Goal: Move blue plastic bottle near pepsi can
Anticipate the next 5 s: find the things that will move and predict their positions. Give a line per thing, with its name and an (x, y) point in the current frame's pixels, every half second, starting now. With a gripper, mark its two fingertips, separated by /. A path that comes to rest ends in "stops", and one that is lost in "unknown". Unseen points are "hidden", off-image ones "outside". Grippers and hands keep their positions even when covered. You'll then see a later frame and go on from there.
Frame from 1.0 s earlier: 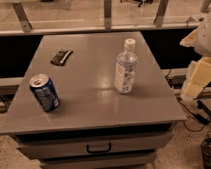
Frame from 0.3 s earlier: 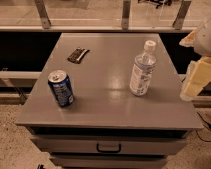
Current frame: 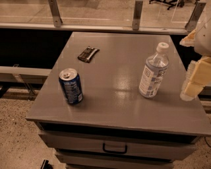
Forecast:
clear plastic bottle with white cap: (154, 72) (154, 72) (154, 72) (154, 72) (154, 72) (154, 72) (152, 75) (150, 74) (149, 74) (141, 71) (131, 61)
robot gripper with yellow fingers: (186, 98)/(181, 43) (186, 94)/(180, 40) (184, 84)/(177, 33) (179, 80)/(172, 34) (171, 84)/(165, 39) (162, 85)/(156, 46) (152, 80)/(147, 58) (148, 79)/(144, 59) (147, 79)/(144, 59) (138, 75)/(136, 55) (127, 65)/(125, 45)

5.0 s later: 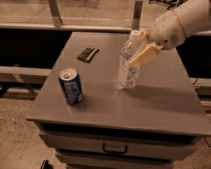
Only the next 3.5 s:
clear plastic bottle with white cap: (131, 61) (120, 53) (111, 52) (108, 53) (98, 54) (95, 58) (92, 62) (89, 65)
robot gripper with yellow fingers: (127, 65)/(125, 45) (117, 57)/(115, 37) (108, 56)/(107, 36) (105, 57)/(104, 36) (97, 59)/(95, 37) (94, 63)/(90, 40) (90, 67)/(86, 44) (88, 69)/(83, 46)

